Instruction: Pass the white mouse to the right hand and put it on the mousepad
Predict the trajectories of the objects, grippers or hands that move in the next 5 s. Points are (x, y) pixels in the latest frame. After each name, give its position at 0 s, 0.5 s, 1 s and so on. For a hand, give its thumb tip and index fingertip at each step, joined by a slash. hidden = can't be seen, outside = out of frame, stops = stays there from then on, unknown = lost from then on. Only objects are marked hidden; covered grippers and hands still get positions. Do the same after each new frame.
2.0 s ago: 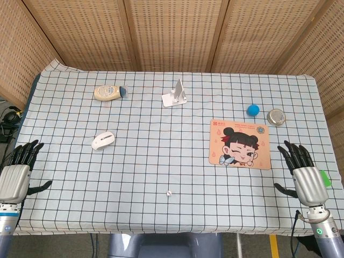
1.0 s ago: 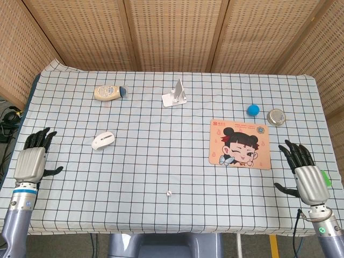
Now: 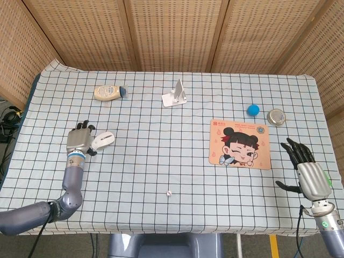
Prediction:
white computer mouse: (103, 140) (103, 140) (105, 140) (112, 138) (150, 140) (180, 148) (189, 152) stops
left robot hand: (97, 153)/(95, 128) (104, 152)/(103, 130) (106, 152)/(105, 131) (114, 146)/(114, 128) (151, 148)/(156, 130) (177, 157)/(186, 134) (185, 158)/(197, 128) (152, 152)/(160, 119) (74, 167)/(70, 130) (56, 168)/(48, 131) (55, 168)/(47, 130)
right robot hand: (276, 182)/(281, 143) (276, 181)/(280, 143) (277, 181)/(283, 142) (277, 180)/(284, 141) (283, 178)/(292, 139) (286, 176)/(298, 136) (286, 176)/(298, 137) (284, 177)/(295, 138) (275, 176)/(284, 138) (223, 173)/(220, 136) (184, 172)/(179, 139)

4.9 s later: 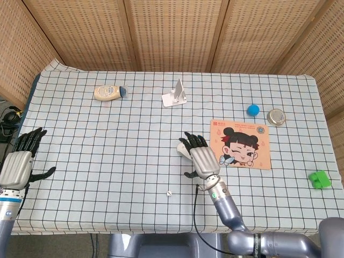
white computer mouse: (189, 152) (189, 152) (189, 152) (189, 152) (190, 153) (219, 142) (239, 133) (250, 130) hidden hidden (250, 137)
left robot hand: (55, 168)/(47, 131) (55, 167)/(46, 130) (56, 167)/(47, 130) (55, 166)/(46, 129) (56, 167)/(47, 130) (58, 168)/(50, 131) (62, 170)/(56, 133) (65, 171)/(61, 135) (66, 172)/(63, 136) (68, 173)/(66, 138) (68, 173)/(66, 138)
right robot hand: (184, 173)/(179, 139) (182, 166)/(179, 138) (185, 163)/(184, 135) (188, 162)/(187, 139) (189, 163)/(189, 144) (215, 150)/(217, 131) (236, 141)/(236, 121) (248, 138)/(241, 120) (252, 138)/(242, 124) (250, 141)/(240, 127) (246, 146)/(235, 129)

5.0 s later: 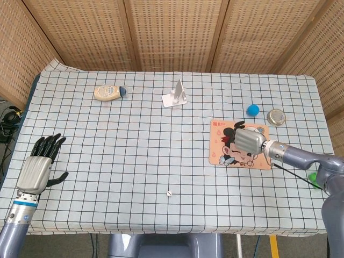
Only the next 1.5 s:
white computer mouse: (250, 137) (248, 144) (244, 147) (242, 142)
right robot hand: (246, 146)/(235, 129) (243, 150)/(234, 135) (240, 154)/(226, 140) (239, 152)/(220, 138)

